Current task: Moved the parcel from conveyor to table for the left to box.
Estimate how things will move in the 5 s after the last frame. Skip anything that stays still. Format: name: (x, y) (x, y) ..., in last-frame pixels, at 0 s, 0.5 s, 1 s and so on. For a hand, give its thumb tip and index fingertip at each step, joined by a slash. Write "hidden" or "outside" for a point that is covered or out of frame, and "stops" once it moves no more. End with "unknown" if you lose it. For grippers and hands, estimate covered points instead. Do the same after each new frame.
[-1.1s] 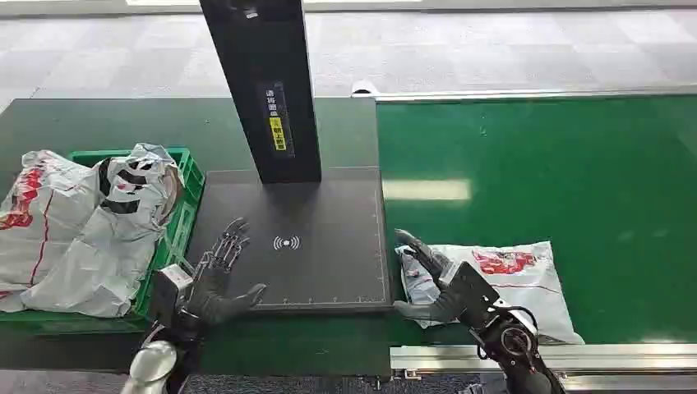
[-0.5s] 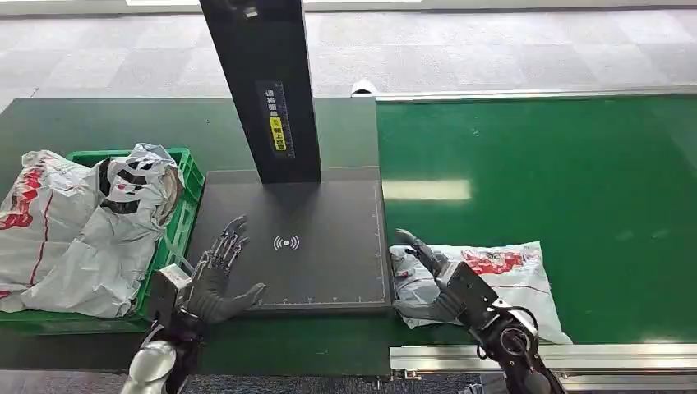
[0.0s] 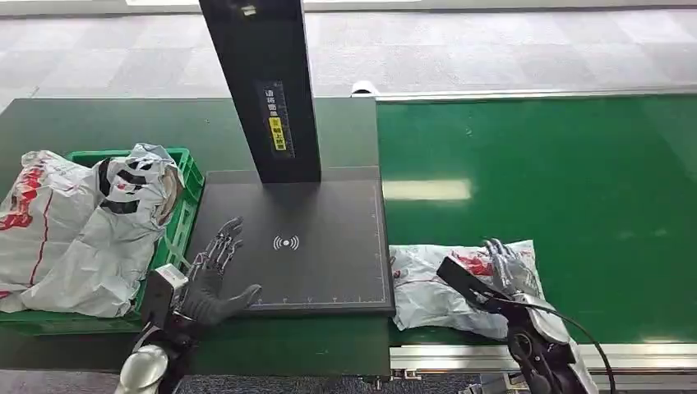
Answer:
white plastic parcel with red print: (469, 290) (463, 293) (458, 290) (470, 250) (529, 208) (464, 196) (387, 190) (346, 213) (309, 246) (288, 266) (290, 267)
left robot hand: (259, 287)/(240, 219) (265, 276)/(246, 208) (257, 286)/(237, 218) (252, 286)/(231, 216) (230, 254)/(190, 190) (218, 246)/(174, 182) (220, 245)/(174, 177) (234, 240)/(193, 169) (257, 231)/(224, 157) (271, 229)/(243, 153) (273, 243)/(249, 168)
right robot hand: (464, 294)/(487, 242) (472, 303)/(490, 268) (470, 290)/(487, 264) (484, 259)/(501, 224) (576, 233)/(615, 216) (513, 208)/(541, 176) (432, 186)/(444, 147) (382, 206)/(389, 170) (336, 242)/(344, 209) (308, 262)/(326, 220) (319, 262)/(348, 197)

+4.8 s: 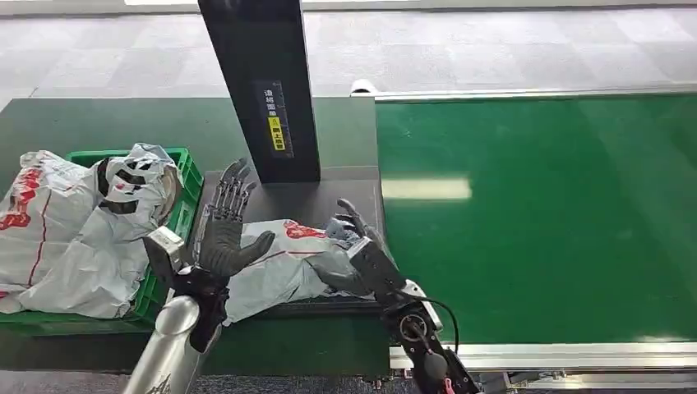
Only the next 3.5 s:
white plastic parcel with red print: (290, 267) (290, 267) (299, 264) (308, 262) (317, 259) (280, 220) (170, 176) (93, 149)
left robot hand: (271, 234)/(245, 160) (276, 257)/(254, 181) (279, 260)/(262, 199) (283, 264)/(270, 217) (286, 268)/(278, 235) (230, 242)/(222, 209) (124, 216)/(105, 187) (52, 200)/(26, 174)
right robot hand: (308, 260)/(340, 201) (334, 264)/(359, 189) (342, 261)/(368, 187) (349, 258)/(376, 185) (356, 255)/(384, 183) (359, 251)/(389, 181) (361, 252)/(393, 184) (363, 254)/(395, 186)

